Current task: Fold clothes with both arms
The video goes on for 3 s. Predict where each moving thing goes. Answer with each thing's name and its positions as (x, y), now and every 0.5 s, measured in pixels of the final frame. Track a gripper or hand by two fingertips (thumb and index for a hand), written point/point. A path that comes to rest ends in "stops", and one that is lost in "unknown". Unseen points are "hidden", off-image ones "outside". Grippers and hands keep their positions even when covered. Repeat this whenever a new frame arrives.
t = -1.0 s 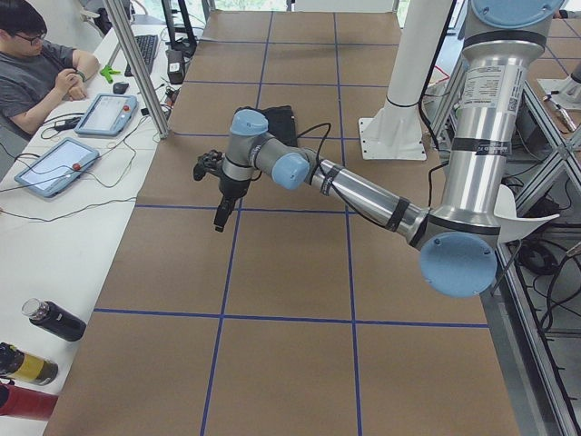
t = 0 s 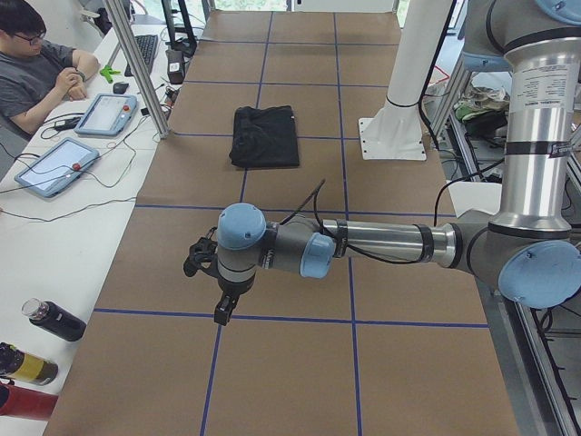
human hand on the left: (74, 71)/(80, 77) (74, 71)/(80, 77) (74, 71)/(80, 77) (75, 70)/(81, 76) (77, 69)/(83, 76) (82, 70)/(88, 77) (91, 69)/(98, 75)
robot's left gripper: (226, 318)/(242, 287) (235, 315)/(247, 282) (242, 310)/(252, 277) (246, 316)/(256, 283) stops

